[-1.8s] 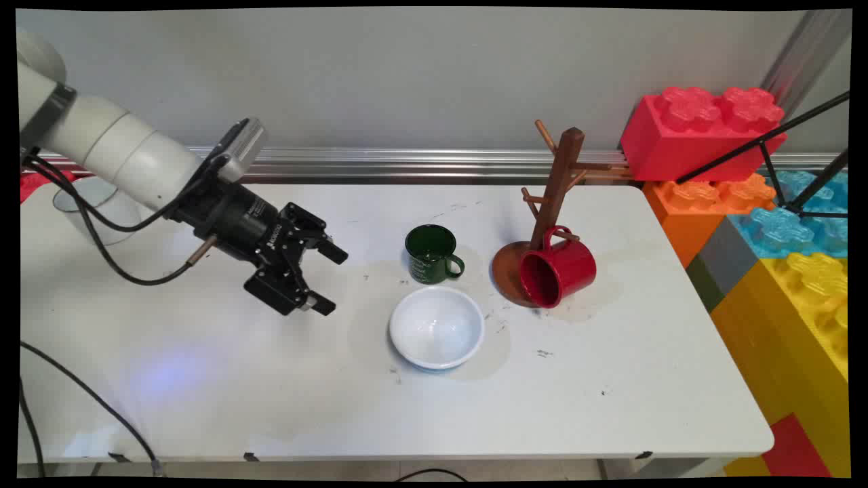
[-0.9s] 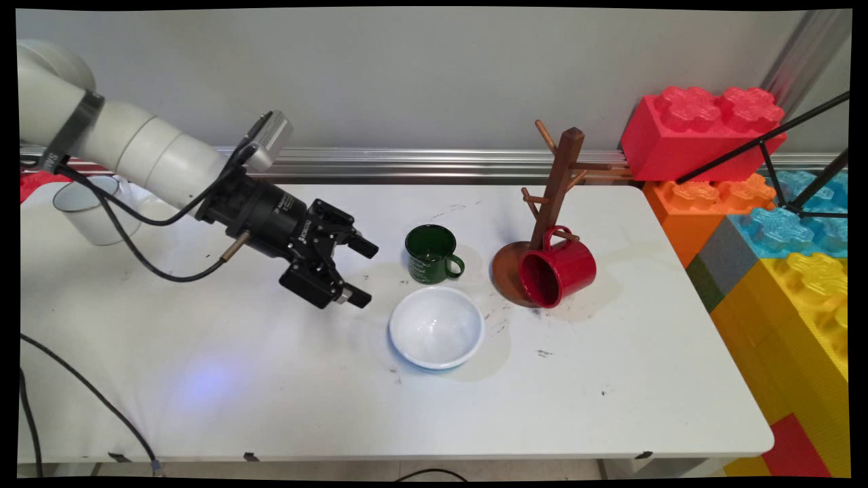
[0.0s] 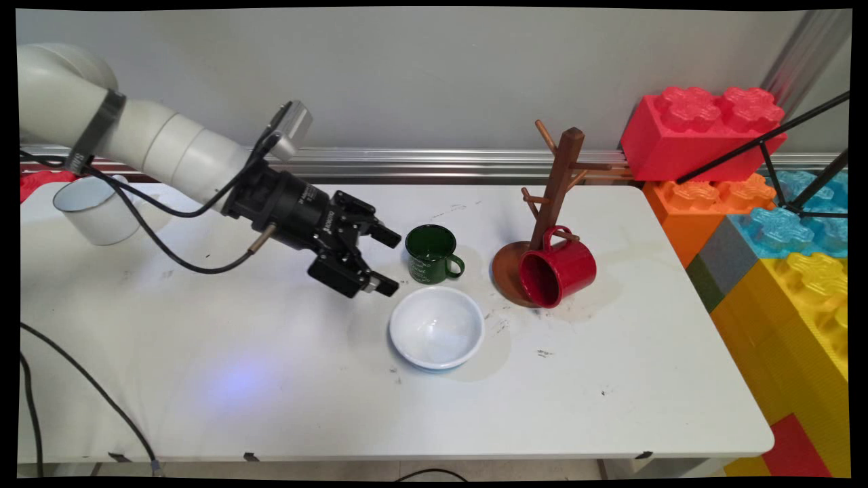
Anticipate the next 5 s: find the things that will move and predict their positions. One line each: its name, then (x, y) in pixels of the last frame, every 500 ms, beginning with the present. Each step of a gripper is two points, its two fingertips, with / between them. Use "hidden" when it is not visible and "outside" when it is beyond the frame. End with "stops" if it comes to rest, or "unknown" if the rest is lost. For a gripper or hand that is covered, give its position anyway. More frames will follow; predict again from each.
robot gripper: (399, 241)/(395, 290) (439, 251)/(449, 300) (466, 260)/(488, 304) (490, 266)/(519, 308) (512, 275)/(547, 315) (524, 282)/(563, 318) (535, 285)/(575, 317) (543, 280)/(582, 308) (551, 274)/(591, 300) (558, 271)/(599, 296) (564, 271)/(597, 290)

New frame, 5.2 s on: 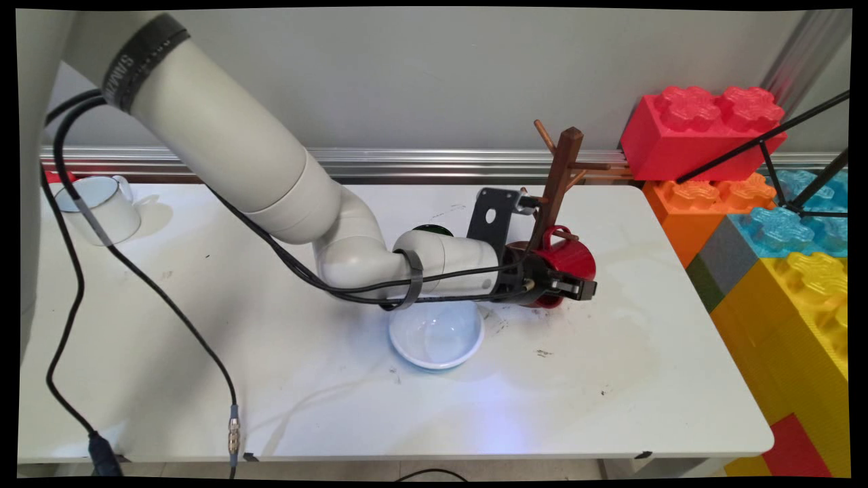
red mug: (559, 270) (568, 262) (567, 263) (576, 272) (591, 296) (596, 299) (576, 281) (540, 261) (499, 239) (433, 203) (381, 203)
robot gripper: (566, 271)/(595, 287) (571, 275)/(583, 282) (571, 274)/(582, 281) (582, 278)/(593, 284) (597, 291)/(608, 298) (601, 289)/(611, 296) (584, 271)/(593, 279) (547, 250)/(555, 258) (506, 229)/(510, 239) (437, 200)/(438, 210) (380, 204)/(378, 215)

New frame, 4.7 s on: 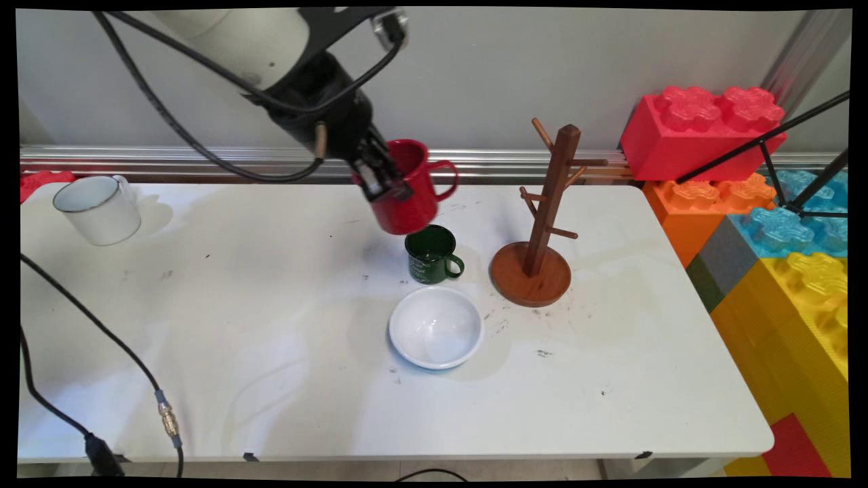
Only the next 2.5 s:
red mug: (403, 186) (361, 218) (320, 251) (321, 274) (330, 287) (341, 291)
robot gripper: (404, 186)/(404, 197) (359, 220)/(355, 231) (313, 255)/(306, 266) (314, 278)/(308, 289) (323, 291)/(316, 302) (334, 297)/(327, 308)

